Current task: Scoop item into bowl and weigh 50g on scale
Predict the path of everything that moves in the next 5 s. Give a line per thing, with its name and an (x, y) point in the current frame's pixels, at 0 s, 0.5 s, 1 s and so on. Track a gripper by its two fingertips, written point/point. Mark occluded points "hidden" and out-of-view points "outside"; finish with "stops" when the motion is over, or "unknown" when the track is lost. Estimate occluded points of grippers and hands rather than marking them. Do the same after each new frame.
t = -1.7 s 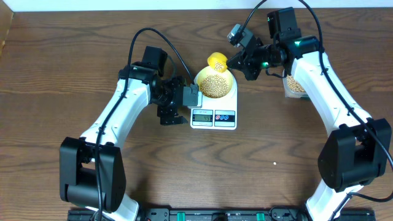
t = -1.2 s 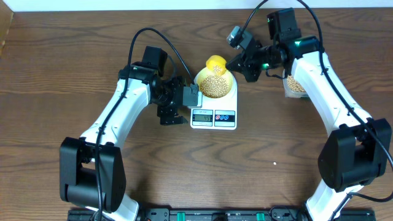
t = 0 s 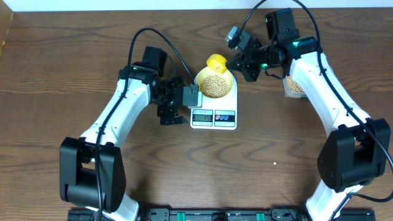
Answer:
yellow measuring scoop: (222, 63) (225, 59) (227, 55) (239, 53) (295, 54) (335, 67) (343, 74) (305, 60) (243, 60) (219, 69) (220, 74)
robot's right gripper: (227, 66)/(227, 66) (227, 66)/(227, 66) (227, 60)/(227, 60) (250, 48)/(250, 48) (312, 50)/(312, 50) (332, 68)/(332, 68) (338, 72)/(338, 72) (320, 63)/(320, 63) (229, 60)/(229, 60) (221, 71)/(221, 71) (222, 76)/(222, 76)

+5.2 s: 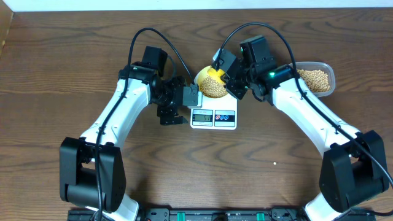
yellow measuring scoop: (220, 76) (220, 77) (221, 75) (227, 66) (245, 54) (298, 57) (334, 68) (323, 76) (323, 85) stops
robot's right gripper: (223, 79)/(223, 79) (222, 81)/(222, 81) (220, 83)/(220, 83) (231, 69)/(231, 69) (247, 57)/(247, 57) (320, 57)/(320, 57) (335, 69)/(335, 69) (324, 70)/(338, 71) (313, 55)/(345, 56) (299, 56)/(328, 57) (299, 56)/(328, 57)

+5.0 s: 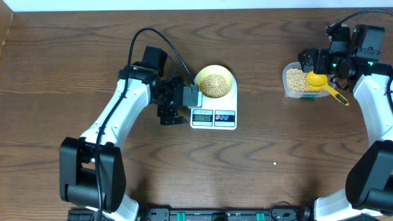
robot's right gripper: (299, 56)/(328, 57) (299, 56)/(327, 57) (299, 56)/(327, 57) (299, 56)/(327, 57) (299, 56)/(327, 57) (299, 56)/(327, 57) (299, 56)/(327, 57) (299, 56)/(327, 57) (299, 56)/(327, 57) (299, 56)/(328, 57) (305, 61)/(335, 62)

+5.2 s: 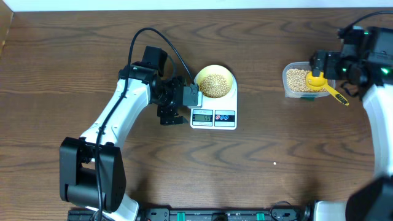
robot's right gripper: (313, 59)/(346, 60) (328, 65)/(368, 66) (316, 102)/(356, 102) (315, 103)/(357, 102) (298, 122)/(334, 119) stops

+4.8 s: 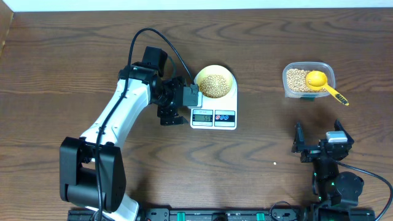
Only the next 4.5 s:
robot's left gripper: (188, 93)/(186, 121) (188, 93)/(186, 121) (183, 90)/(182, 119) (160, 102)/(167, 138) (158, 96)/(181, 119) (156, 121)/(181, 140) (130, 122)/(161, 131) (117, 122)/(150, 127) stops

